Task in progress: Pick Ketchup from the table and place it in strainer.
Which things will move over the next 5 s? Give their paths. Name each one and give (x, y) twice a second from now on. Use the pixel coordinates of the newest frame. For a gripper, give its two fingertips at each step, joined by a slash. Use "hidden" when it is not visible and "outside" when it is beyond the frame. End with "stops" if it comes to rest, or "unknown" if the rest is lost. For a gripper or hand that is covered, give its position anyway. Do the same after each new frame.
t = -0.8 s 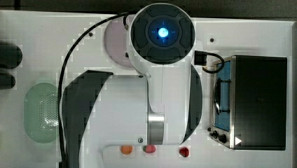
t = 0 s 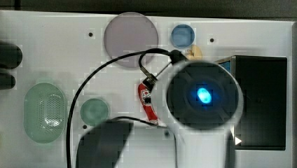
red ketchup bottle: (148, 101) hidden hidden hidden hidden hidden hidden hidden hidden (55, 108) hidden
gripper: (178, 113)/(154, 89) (169, 110)/(147, 98) (166, 101)/(143, 99) (161, 98)/(141, 98) (159, 99)/(140, 101) (154, 103)/(140, 105) (156, 96)/(142, 98) (143, 90)/(125, 92) (90, 98)/(71, 100) (51, 109)/(33, 110) (59, 112)/(37, 110)

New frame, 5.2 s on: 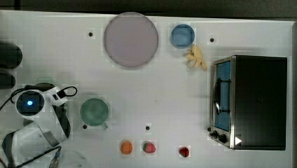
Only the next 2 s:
gripper: (59, 112)/(37, 109) (52, 113)/(25, 106) (65, 108)/(33, 93) (151, 90)/(129, 65) (196, 98)/(178, 70)

